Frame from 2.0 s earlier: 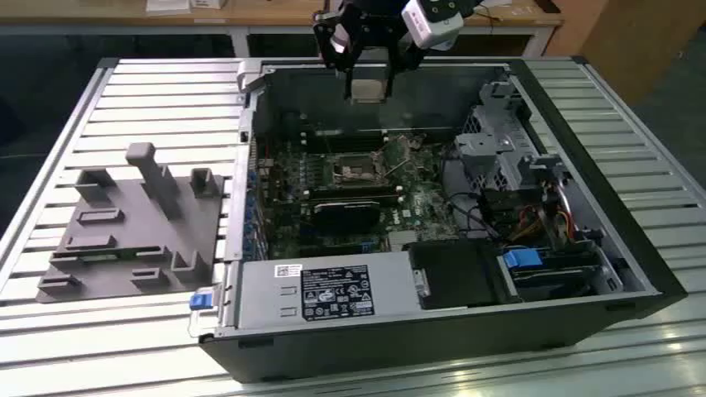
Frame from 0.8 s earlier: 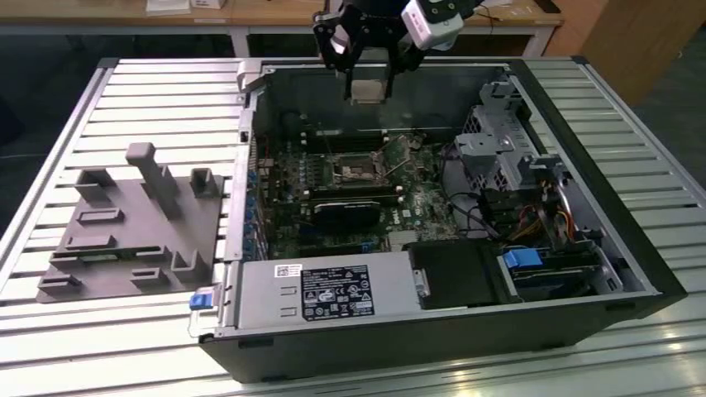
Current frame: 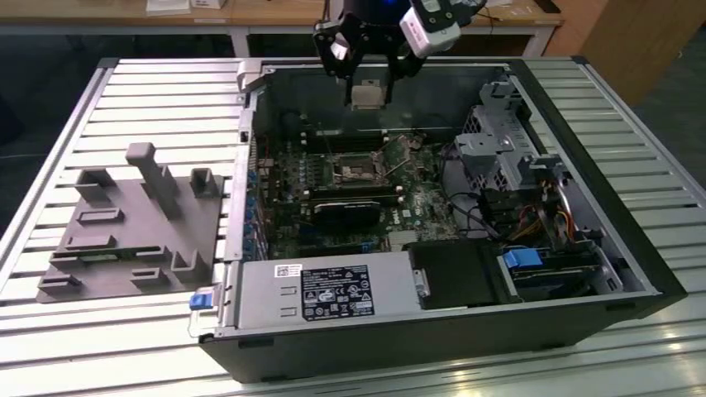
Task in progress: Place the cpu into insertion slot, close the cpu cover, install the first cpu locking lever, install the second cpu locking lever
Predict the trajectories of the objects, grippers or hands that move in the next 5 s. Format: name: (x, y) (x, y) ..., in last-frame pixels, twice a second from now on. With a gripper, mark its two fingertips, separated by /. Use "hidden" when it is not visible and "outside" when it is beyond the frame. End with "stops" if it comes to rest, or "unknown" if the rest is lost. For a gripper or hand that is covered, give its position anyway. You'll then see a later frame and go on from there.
square silver CPU: (367, 97) (368, 101) (368, 104) (368, 107) (368, 111) (368, 115) (368, 120) (368, 124) (368, 128) (368, 132) (367, 134)
gripper: (382, 108)/(350, 109) (382, 112)/(351, 112) (383, 115)/(351, 116) (383, 118)/(351, 119) (383, 120)/(352, 122) (383, 124)/(352, 125) (383, 128)/(353, 130) (383, 132)/(353, 134) (382, 136)/(352, 138) (382, 140)/(352, 141) (382, 143)/(353, 142)

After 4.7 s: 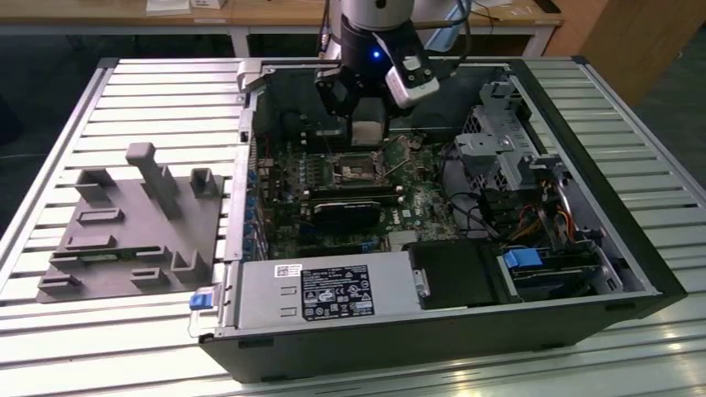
square silver CPU: (367, 133) (367, 135) (367, 137) (367, 139) (367, 141) (367, 142) (367, 144) (367, 146) stops
gripper: (382, 141)/(352, 141) (382, 144)/(353, 142) (383, 147)/(354, 143) (383, 150)/(354, 144) (383, 152)/(355, 145) (383, 155)/(356, 146) (383, 157)/(357, 147) (382, 160)/(358, 147) (382, 162)/(359, 148) stops

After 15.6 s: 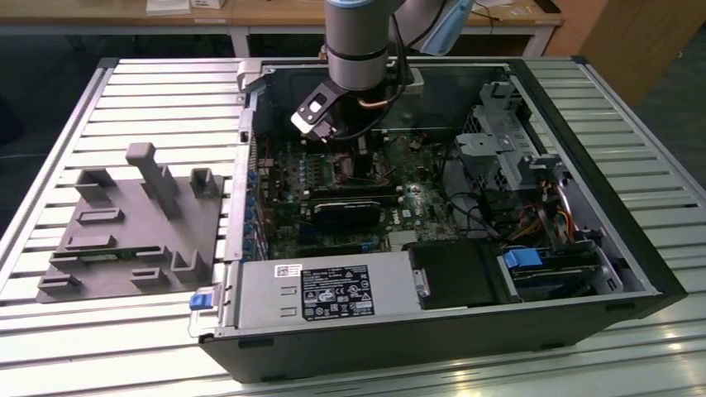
gripper: (360, 184)/(357, 165) (360, 185)/(357, 166) (360, 185)/(357, 166) (361, 186)/(357, 164) (361, 186)/(357, 164) (361, 184)/(357, 162) (361, 180)/(357, 158) (362, 176)/(358, 154) (362, 171)/(358, 148) stops

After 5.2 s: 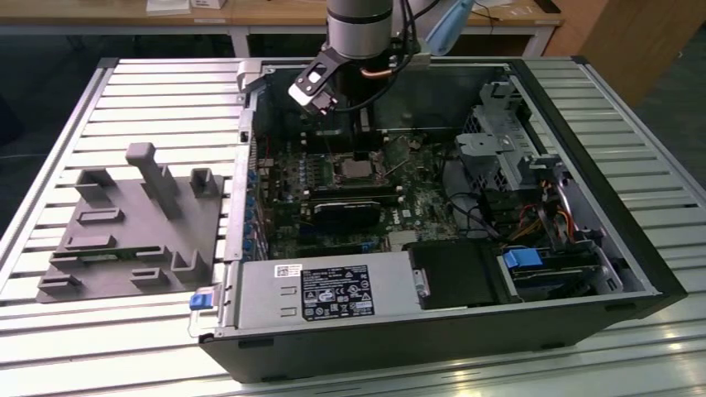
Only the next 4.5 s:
gripper: (362, 167)/(359, 148) (361, 163)/(360, 153) (361, 159)/(360, 157) (360, 158)/(360, 158) (361, 156)/(361, 156) (361, 153)/(361, 153) (361, 153)/(361, 152) (361, 152)/(361, 152) (363, 152)/(363, 152) (367, 152)/(367, 152)

